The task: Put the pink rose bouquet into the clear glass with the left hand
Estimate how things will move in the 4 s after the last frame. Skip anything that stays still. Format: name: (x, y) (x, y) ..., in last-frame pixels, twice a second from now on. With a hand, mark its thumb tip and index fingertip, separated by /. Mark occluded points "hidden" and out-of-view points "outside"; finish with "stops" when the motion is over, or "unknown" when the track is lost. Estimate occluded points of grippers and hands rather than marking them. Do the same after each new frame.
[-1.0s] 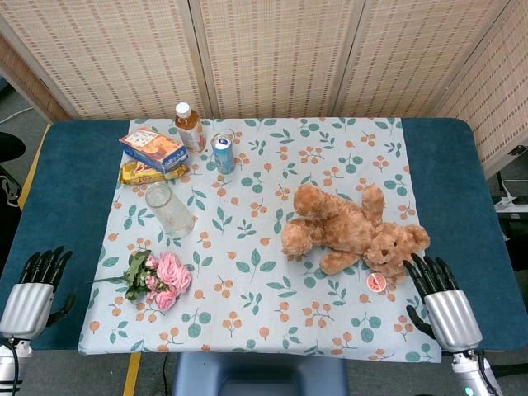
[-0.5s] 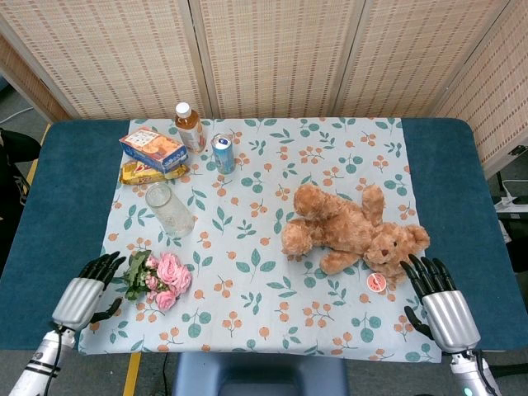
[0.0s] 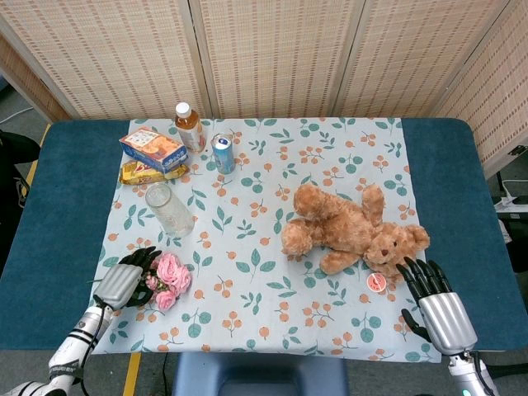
pink rose bouquet: (155, 279) (154, 282) (147, 263) (101, 194) (103, 143) (137, 163) (153, 189) (146, 199) (138, 201)
left robot hand: (151, 295)/(161, 252) (163, 288)/(168, 261) (157, 269)/(159, 240) (112, 215)/(118, 180) (115, 166)/(120, 132) (140, 186)/(144, 155) (151, 203)/(157, 171) (145, 214)/(133, 148) (130, 240)/(116, 188)

